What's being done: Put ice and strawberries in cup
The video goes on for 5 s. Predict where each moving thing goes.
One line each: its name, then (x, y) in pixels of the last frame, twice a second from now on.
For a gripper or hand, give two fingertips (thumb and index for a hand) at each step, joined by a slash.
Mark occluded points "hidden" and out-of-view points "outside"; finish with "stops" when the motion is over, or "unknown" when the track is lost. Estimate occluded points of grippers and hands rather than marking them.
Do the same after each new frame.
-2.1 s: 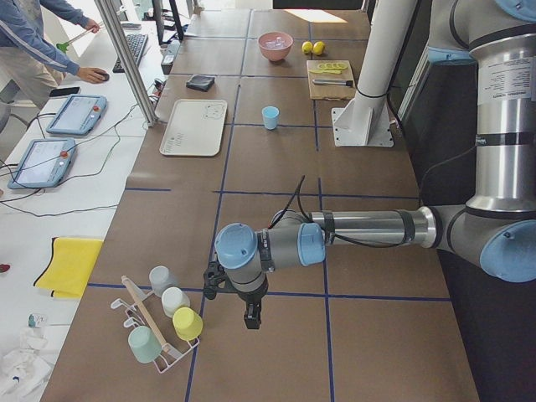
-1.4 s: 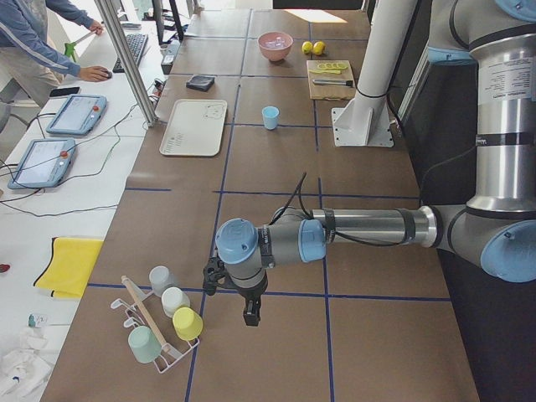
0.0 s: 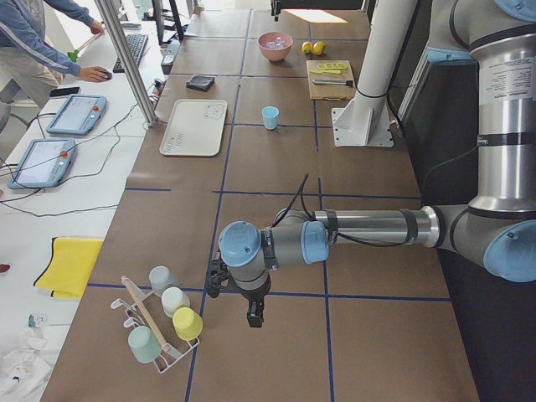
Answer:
clear ice cube: (281, 42) (281, 42) (281, 42) (281, 42) (281, 42) (281, 42) (278, 40) (273, 34) (267, 29) (267, 49) (270, 81)
human hand on the left: (102, 70)/(110, 74) (91, 50)/(95, 55) outside outside outside outside outside outside (102, 70)/(110, 74) stops
human hand on the right: (96, 32)/(101, 33) (96, 33)/(101, 34) (112, 35)/(119, 35) (131, 37)/(140, 37) (133, 37)/(141, 37) (133, 38)/(141, 38) (131, 38)/(139, 39) (128, 39)/(135, 40) (124, 39)/(130, 41) (118, 43)/(123, 47) (110, 48)/(115, 54)
robot's right gripper: (276, 21)/(273, 15) (277, 31)/(274, 25) (279, 35)/(276, 29) (281, 39)/(278, 33) (282, 40)/(279, 35) (281, 40)/(279, 36) (281, 39)/(280, 37) (276, 28)/(275, 26) (267, 24)/(266, 22) (267, 46)/(267, 45) (269, 80)/(269, 78)

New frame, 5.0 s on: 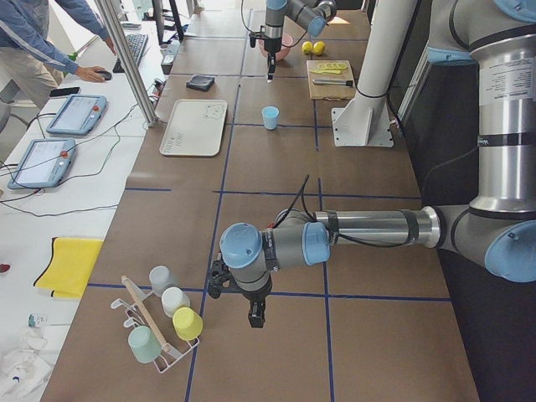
clear ice cube: (270, 80) (270, 89) (270, 99) (271, 106) hidden hidden hidden hidden hidden hidden hidden
green-handled reacher tool: (86, 45) (86, 45) (86, 45) (86, 45) (85, 44) (74, 32) (63, 20) hidden hidden hidden hidden
human hand on the left: (100, 69)/(107, 72) (100, 69)/(107, 72) (100, 69)/(107, 72) (99, 68)/(106, 72) (98, 67)/(105, 70) (96, 62)/(103, 66) (94, 57)/(102, 63) outside outside outside outside
human hand on the right: (111, 49)/(116, 54) (101, 42)/(107, 47) (92, 35)/(97, 39) (85, 33)/(90, 35) (83, 45)/(88, 44) (80, 34)/(85, 35) (77, 23)/(82, 25) outside outside outside outside
robot's right gripper: (269, 80)/(269, 77) (269, 98)/(269, 95) (270, 104)/(270, 101) (270, 106)/(270, 97) (269, 104)/(269, 93) (260, 78)/(259, 69) (258, 45)/(254, 37) (267, 27)/(260, 20) (266, 32)/(261, 25) (268, 42)/(264, 34) (272, 45)/(268, 38)

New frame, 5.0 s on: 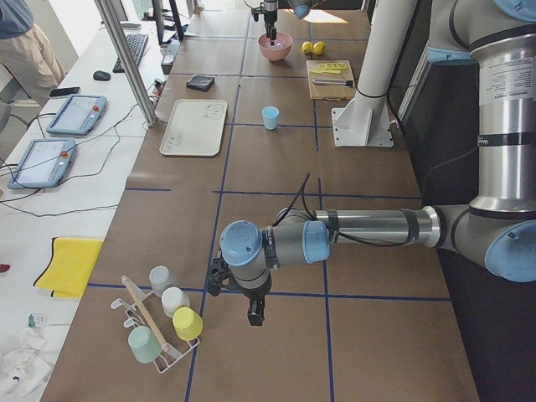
clear ice cube: (273, 46) (273, 46) (273, 46) (270, 44) (265, 39) (261, 35) (267, 60) (272, 83) (273, 101) hidden hidden
robot's right gripper: (272, 45)/(268, 38) (274, 47)/(270, 40) (274, 46)/(271, 42) (274, 43)/(273, 41) (269, 30)/(268, 28) (261, 33)/(260, 31) (266, 62)/(266, 60) (272, 85)/(273, 82) (274, 101)/(274, 98) (271, 110)/(272, 107) (270, 112)/(270, 102)

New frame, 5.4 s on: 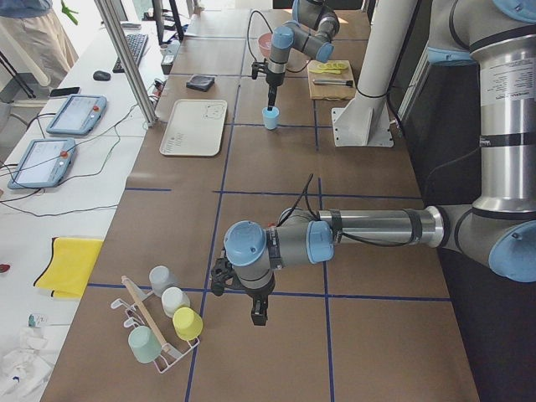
green-handled reacher tool: (67, 10) (65, 11) (63, 13) (60, 15) (56, 19) (52, 20) (49, 19) (45, 13) hidden hidden hidden
robot's right gripper: (269, 110)/(270, 98) (266, 89)/(265, 78) (266, 59)/(262, 49) (267, 33)/(262, 25) (272, 28)/(267, 21) (273, 34)/(269, 26) (276, 41)/(272, 34) (279, 45)/(275, 38) (281, 47)/(278, 40) stops

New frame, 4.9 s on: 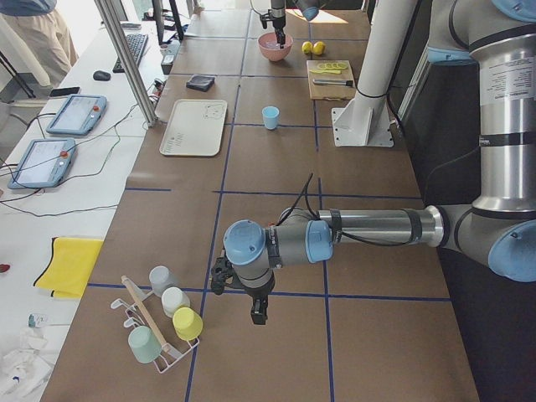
clear ice cube: (281, 47) (279, 41) (277, 35) (271, 36) (263, 45) (267, 72) (270, 94) (271, 98) (273, 101) hidden hidden
robot's right gripper: (282, 49)/(279, 43) (281, 48)/(280, 46) (279, 40)/(278, 38) (270, 30)/(269, 28) (262, 45)/(262, 43) (264, 70)/(264, 68) (271, 95)/(271, 93) (273, 100)/(274, 97) (273, 101)/(273, 98) (271, 104)/(272, 96) (271, 104)/(271, 92)

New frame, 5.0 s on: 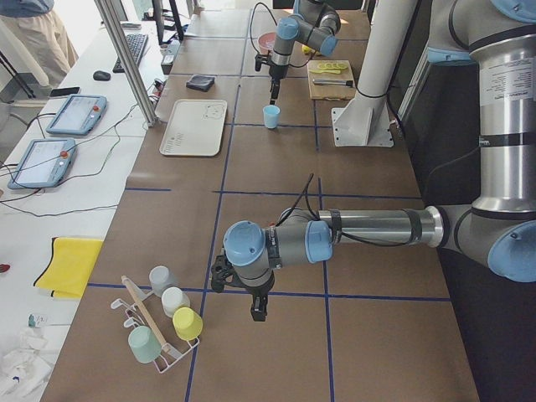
robot's left gripper: (264, 313)/(267, 281) (263, 312)/(267, 280) (260, 308)/(265, 276) (241, 283)/(250, 254) (226, 261)/(236, 232) (232, 237)/(238, 210) (239, 215)/(247, 192) (250, 218)/(257, 197) (263, 224)/(267, 204) (267, 234)/(271, 214) (271, 236)/(275, 216)
robot's right gripper: (271, 104)/(271, 93) (269, 99)/(269, 88) (260, 87)/(260, 76) (247, 60)/(245, 50) (246, 26)/(241, 18) (260, 4)/outside (273, 2)/outside stops

